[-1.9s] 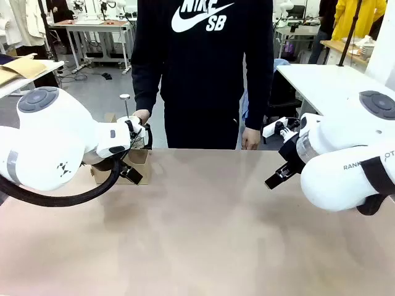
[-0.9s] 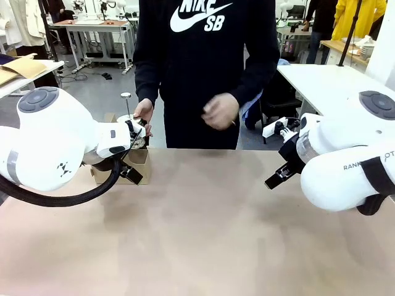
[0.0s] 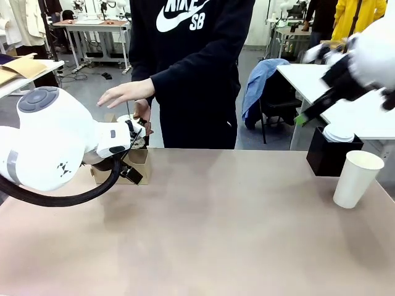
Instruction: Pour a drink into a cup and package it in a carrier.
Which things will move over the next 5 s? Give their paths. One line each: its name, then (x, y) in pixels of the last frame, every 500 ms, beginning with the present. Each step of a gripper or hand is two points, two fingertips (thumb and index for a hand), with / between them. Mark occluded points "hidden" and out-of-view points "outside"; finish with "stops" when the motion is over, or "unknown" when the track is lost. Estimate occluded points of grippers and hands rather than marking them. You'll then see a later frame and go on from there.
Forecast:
hand on the right: (112, 94)/(98, 104) (112, 94)/(99, 107) (112, 92)/(100, 110) (111, 91)/(100, 113) (111, 94)/(101, 115) (111, 96)/(104, 116) (113, 99)/(109, 112) (113, 101)/(110, 113) (112, 102)/(113, 115) (114, 104)/(114, 116) (119, 101)/(116, 112)
robot's right gripper: (317, 109)/(301, 120) outside outside outside outside (381, 177)/(383, 191) (378, 179)/(380, 194) (367, 180)/(369, 194) (363, 176)/(362, 188) (350, 172)/(348, 184) (345, 172)/(343, 181)

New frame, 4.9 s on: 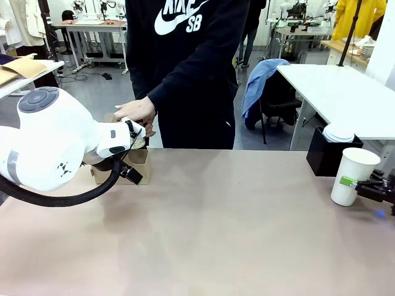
glass French press: (132, 134) (139, 114) (143, 94) (142, 77) (154, 84) (179, 86) (199, 91) (219, 97) (223, 97) stops
white paper cup: (354, 176) (353, 166) (339, 151) (276, 122) (249, 128) (246, 134) stops
hand on the left: (139, 120)/(147, 128) (139, 95)/(140, 104) (138, 71)/(133, 80) (133, 54)/(129, 66) (146, 59)/(142, 70) (173, 61)/(169, 73) (202, 68)/(195, 77) (231, 75)/(221, 82) (239, 77)/(229, 83) (243, 78)/(233, 84) (245, 78)/(237, 84)
hand on the right: (115, 106)/(114, 117) (131, 82)/(124, 91) (143, 58)/(131, 64) (141, 39)/(132, 43) (150, 44)/(146, 51) (176, 46)/(179, 54) (204, 56)/(211, 69) (231, 66)/(242, 85) (237, 70)/(251, 91) (239, 71)/(253, 93) (241, 72)/(255, 97)
robot's right gripper: (345, 171)/(343, 181) (345, 171)/(344, 180) (337, 143)/(333, 149) (267, 115)/(256, 120) (244, 128)/(233, 133) stops

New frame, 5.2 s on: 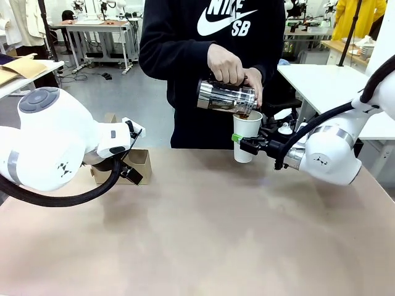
glass French press: (227, 97) (227, 98) (195, 109) (163, 121) (135, 131) (126, 135) stops
hand on the left: (246, 78)/(238, 84) (246, 77)/(237, 85) (207, 89)/(204, 98) (167, 101)/(170, 111) (133, 112)/(141, 121) (122, 117)/(130, 123) (143, 132)/(144, 140) (171, 147)/(167, 153) (188, 144)/(185, 149) (205, 137)/(205, 145) (228, 108)/(230, 118)
hand on the right: (243, 73)/(256, 98) (242, 72)/(256, 98) (204, 82)/(211, 101) (167, 91)/(165, 103) (140, 100)/(133, 107) (172, 111)/(171, 121) (246, 126)/(252, 134) (284, 118)/(293, 128) (323, 116)/(332, 127) (295, 97)/(306, 108) (246, 68)/(261, 81)

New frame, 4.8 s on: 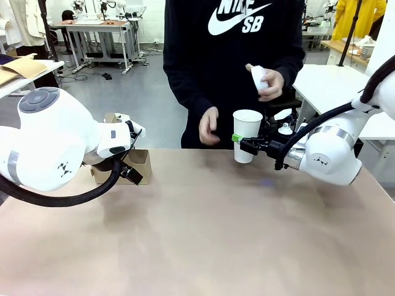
glass French press: (126, 135) (126, 135) (126, 135) (126, 135) (126, 135) (126, 135) (126, 135) (126, 135) (126, 135) (127, 133) (204, 120)
white paper cup: (246, 136) (246, 136) (246, 136) (246, 136) (246, 136) (247, 137) (246, 137) (246, 137) (246, 137) (246, 137) (249, 122)
white plastic lid: (260, 79) (257, 84) (251, 94) (247, 105) (246, 114) (247, 116) (247, 116) (246, 115) (246, 115) (246, 115) (250, 99)
hand on the left: (214, 129)/(219, 140) (248, 77)/(246, 86) (241, 88)/(240, 95) (233, 105)/(235, 112) (229, 131)/(234, 146) (233, 130)/(236, 149) (232, 134)/(236, 151) (192, 139)/(195, 149) (142, 127)/(148, 134) (123, 114)/(132, 121) (198, 105)/(199, 113)
hand on the right: (247, 66)/(261, 79) (245, 72)/(261, 83) (242, 84)/(252, 92) (238, 98)/(244, 104) (231, 111)/(237, 119) (230, 113)/(234, 123) (238, 102)/(246, 111) outside outside outside outside
robot's right gripper: (244, 131)/(233, 137) (244, 131)/(233, 137) (244, 131)/(233, 137) (244, 131)/(233, 137) (244, 131)/(233, 137) (244, 131)/(233, 137) (245, 131)/(234, 137) (244, 131)/(233, 137) (244, 131)/(233, 137) (244, 131)/(233, 137) (245, 123)/(234, 129)

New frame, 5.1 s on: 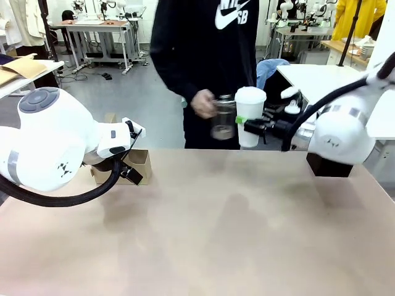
white paper cup: (249, 118) (256, 75) stops
white plastic lid: (251, 95) (259, 43) (262, 35) stops
hand on the left: (216, 102)/(215, 112) outside outside outside outside outside outside (287, 109)/(281, 113) (287, 109)/(281, 113) (286, 109)/(280, 113) (284, 110)/(278, 115)
robot's left gripper: (141, 184)/(121, 170) (141, 184)/(121, 170) (141, 184)/(121, 170) (141, 184)/(121, 170) (141, 184)/(121, 170) (133, 159)/(111, 147) (123, 114)/(95, 109) (131, 117)/(104, 116) (119, 121)/(111, 121) (118, 124)/(113, 124) (118, 126)/(118, 125)
robot's right gripper: (247, 115)/(236, 120) (251, 70)/(241, 73) (252, 64)/(242, 68) stops

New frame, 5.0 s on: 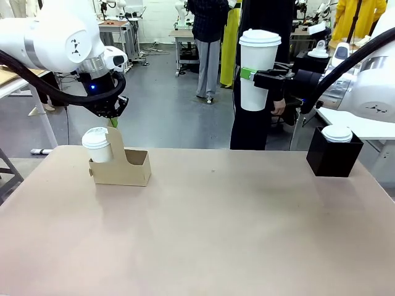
white paper cup: (257, 72) (257, 72) (257, 72) (257, 72) (257, 72) (257, 72) (254, 78) (249, 89) (235, 131) (231, 149) (230, 152)
white plastic lid: (260, 38) (260, 38) (260, 38) (260, 38) (260, 38) (260, 38) (257, 45) (252, 56) (236, 102) (233, 121) (231, 125)
cardboard cup carrier: (119, 160) (120, 155) (141, 152) (183, 200) (187, 203) (192, 207) stops
white lidded paper cup: (101, 152) (101, 147) (118, 142) (164, 189) (169, 194) (173, 198) stops
hand on the left: (284, 110)/(278, 115) (283, 111)/(277, 115) (283, 111)/(276, 115) (286, 111)/(279, 115) (285, 111)/(279, 115) (285, 111)/(279, 115) (279, 111)/(273, 115) (269, 110)/(264, 114) outside (217, 113)/(215, 118) (194, 113)/(193, 119)
hand on the right: outside outside outside outside outside outside outside outside (276, 98)/(278, 102) (253, 101)/(256, 105) (254, 112)/(257, 116)
robot's left gripper: (118, 126)/(118, 125) (117, 119)/(116, 119) (138, 111)/(137, 111) (184, 158)/(184, 158) (197, 169)/(196, 169) (198, 171)/(197, 171) (205, 170)/(189, 169) (212, 153)/(185, 151) (166, 129)/(139, 123) (143, 147)/(125, 136) (141, 156)/(126, 144)
robot's right gripper: (251, 65)/(241, 70) (251, 65)/(241, 70) (251, 65)/(241, 70) (251, 66)/(241, 70) (251, 66)/(241, 70) (251, 65)/(241, 70) (251, 65)/(241, 70) (240, 85)/(233, 89) (223, 126)/(222, 135) (220, 140)/(221, 149) (216, 144)/(219, 156)

